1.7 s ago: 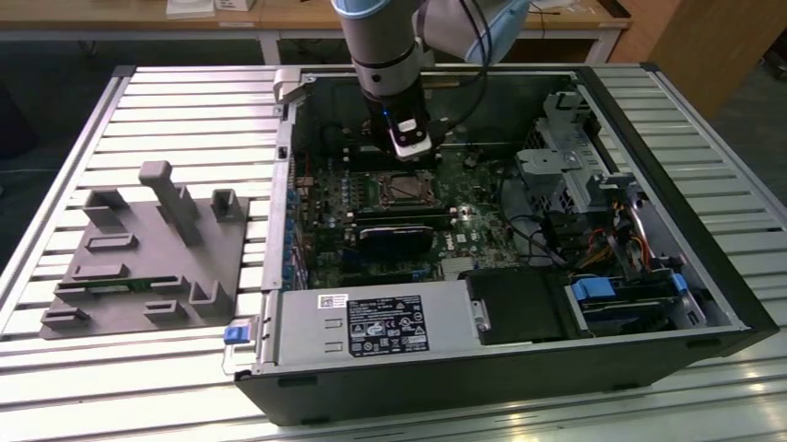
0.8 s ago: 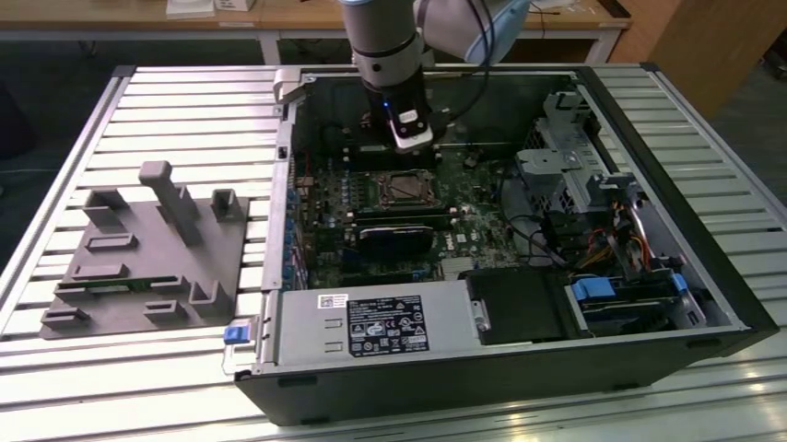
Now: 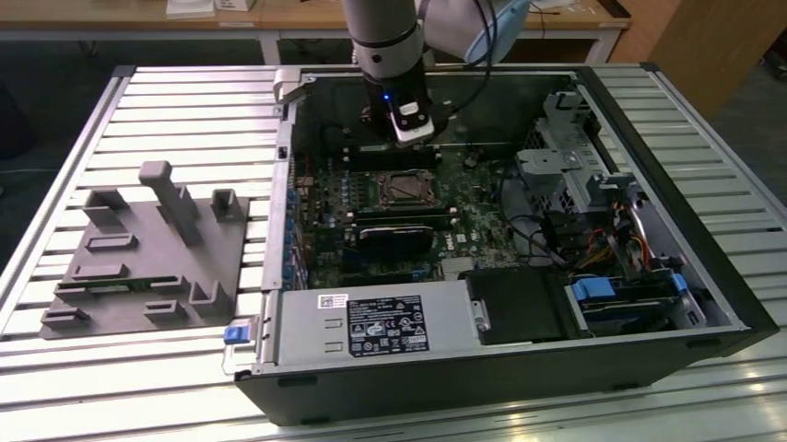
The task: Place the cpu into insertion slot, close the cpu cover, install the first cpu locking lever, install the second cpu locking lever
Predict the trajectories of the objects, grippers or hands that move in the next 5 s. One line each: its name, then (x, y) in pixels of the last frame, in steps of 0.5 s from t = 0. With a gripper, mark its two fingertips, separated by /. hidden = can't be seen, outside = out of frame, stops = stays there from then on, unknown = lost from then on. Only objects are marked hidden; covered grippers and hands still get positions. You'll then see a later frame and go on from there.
gripper: (413, 163)/(412, 163) (412, 164)/(412, 164) (410, 167)/(409, 167) (409, 173)/(409, 173) (410, 179)/(409, 179) (410, 185)/(410, 185) (410, 191)/(409, 191) (410, 191)/(409, 191) (410, 188)/(410, 188) (411, 182)/(410, 182) (411, 180)/(411, 180)

